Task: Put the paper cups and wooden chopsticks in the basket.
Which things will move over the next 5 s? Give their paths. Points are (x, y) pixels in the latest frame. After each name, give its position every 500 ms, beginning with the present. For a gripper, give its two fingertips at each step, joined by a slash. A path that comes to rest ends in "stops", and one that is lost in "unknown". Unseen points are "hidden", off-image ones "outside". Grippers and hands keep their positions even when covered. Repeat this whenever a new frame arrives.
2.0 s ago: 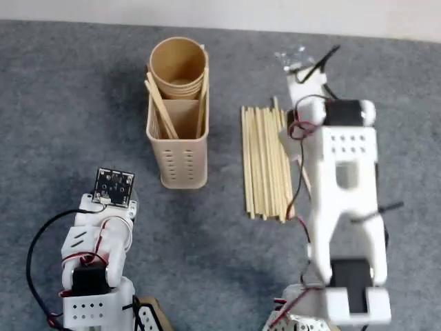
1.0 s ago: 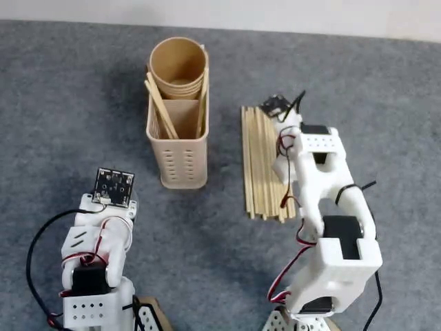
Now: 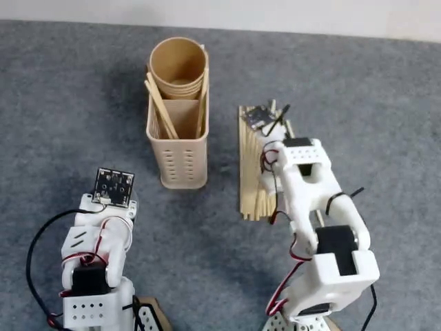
wooden chopstick: (284, 163) (287, 163) (289, 163) (265, 84) (201, 37) (167, 41) (167, 98) (167, 112) stops
wooden chopstick: (305, 172) (308, 173) (308, 173) (308, 173) (308, 173) (308, 173) hidden (308, 173) (309, 173) (293, 83) (231, 22)
right gripper: (272, 198)/(289, 192) (281, 197)/(295, 193) (290, 196)/(296, 194) (262, 117)/(271, 114) (198, 60)/(210, 56) (169, 70)/(181, 66) (216, 74)/(230, 70) (287, 156)/(303, 154) (308, 191)/(319, 189) (288, 122)/(297, 120) (222, 48)/(232, 48)

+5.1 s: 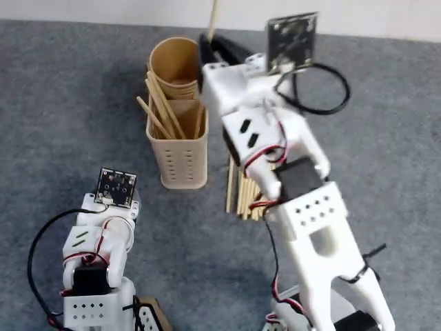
wooden chopstick: (213, 17) (194, 38) (201, 114) stops
wooden chopstick: (272, 160) (272, 160) (272, 160) (272, 160) (272, 160) (272, 160) (272, 160) (272, 160) (272, 160) (272, 157) (273, 151)
wooden chopstick: (270, 166) (270, 166) (270, 166) (270, 166) (270, 166) (270, 166) (270, 166) (270, 166) (270, 166) (271, 163) (274, 155)
wooden chopstick: (267, 162) (267, 162) (267, 162) (267, 162) (267, 162) (267, 162) (267, 162) (267, 162) (267, 162) (266, 159) (266, 151)
left gripper: (123, 201)/(130, 203) (123, 201)/(130, 203) (123, 201)/(130, 203) (99, 202)/(105, 202) (74, 203)/(81, 201) (90, 201)/(97, 200) stops
right gripper: (203, 36)/(214, 36) (186, 74)/(201, 70) (241, 87)/(262, 83) (254, 140)/(272, 137) (267, 193)/(281, 190) (268, 200)/(281, 197) (269, 198)/(281, 195) (269, 199)/(280, 196) (270, 200)/(279, 197) (271, 197)/(279, 195) (274, 188)/(282, 187)

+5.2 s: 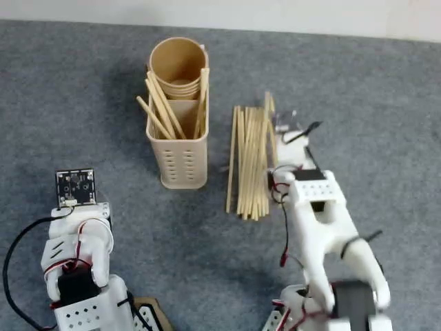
wooden chopstick: (273, 148) (257, 49) (171, 44) (155, 76) (163, 114) (165, 122) stops
wooden chopstick: (275, 152) (255, 51) (169, 46) (152, 79) (160, 117) (162, 125) stops
wooden chopstick: (265, 148) (264, 146) hidden (264, 146) (264, 146) (264, 146) (264, 146) (264, 146) (273, 125) (284, 98) (247, 75)
wooden chopstick: (265, 162) (265, 162) hidden (265, 162) (265, 162) (265, 162) (265, 162) (266, 162) (271, 140) (278, 112) (240, 88)
wooden chopstick: (262, 162) (262, 162) hidden (262, 162) (262, 162) (262, 162) (262, 162) (263, 162) (267, 162) (271, 161) (271, 161)
right gripper: (275, 185)/(283, 183) (251, 92)/(265, 88) (172, 79)/(188, 73) (166, 102)/(179, 96) (179, 110)/(193, 103) (259, 113)/(275, 110) (274, 167)/(288, 164) (267, 193)/(278, 189) (272, 177)/(282, 174) (280, 154)/(289, 152) (243, 128)/(254, 125)

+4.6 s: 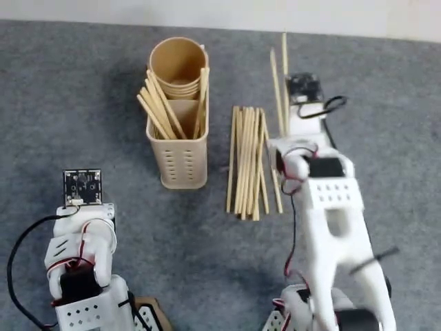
wooden chopstick: (286, 93) (237, 70) (188, 47) (168, 56) (168, 86) (167, 117) stops
wooden chopstick: (279, 107) (230, 83) (181, 59) (162, 66) (163, 94) (164, 121) stops
right gripper: (281, 149)/(290, 148) (234, 123)/(245, 120) (186, 96)/(199, 92) (189, 104)/(203, 100) (226, 134)/(239, 130) (262, 164)/(276, 160) (262, 182)/(275, 178) (262, 200)/(274, 196) (272, 193)/(280, 191) (267, 136)/(274, 134) (263, 124)/(271, 122)

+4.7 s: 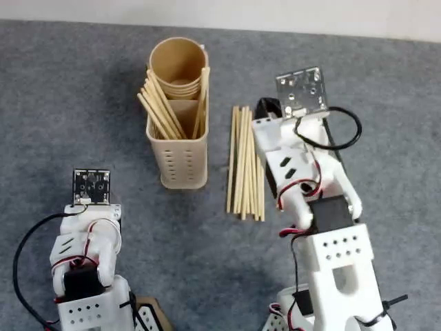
wooden chopstick: hidden hidden (272, 159) (275, 158) (280, 68) (195, 41) (178, 64) (161, 86) (168, 108) stops
wooden chopstick: hidden hidden (271, 159) (274, 157) (284, 71) (198, 50) (179, 71) (159, 93) (170, 111) (176, 116) (176, 116)
right gripper: (261, 101)/(267, 100) (264, 140)/(274, 137) (267, 178)/(280, 175) (276, 186)/(285, 185) (276, 127)/(288, 126) (194, 78)/(208, 72) (186, 91)/(199, 85) (178, 103)/(189, 98) (247, 94)/(261, 91) (261, 174)/(274, 171) (256, 196)/(268, 192)

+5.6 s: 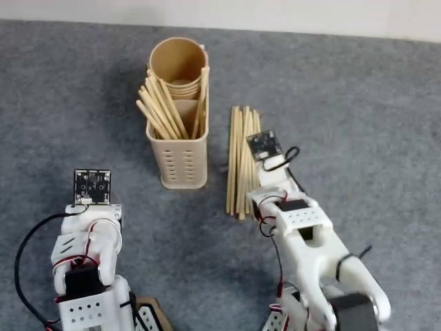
wooden chopstick: (260, 165) (260, 165) (263, 165) (260, 146) (241, 98) (222, 51) (187, 37) (174, 57) (169, 91) (161, 137) (161, 137)
right gripper: (255, 203)/(267, 200) (251, 199)/(264, 195) (256, 205)/(267, 201) (256, 184)/(263, 181) (239, 132)/(248, 130) (222, 81)/(232, 79) (188, 68)/(197, 66) (179, 93)/(189, 90) (182, 99)/(198, 91) (220, 110)/(240, 101) (271, 128)/(284, 126)

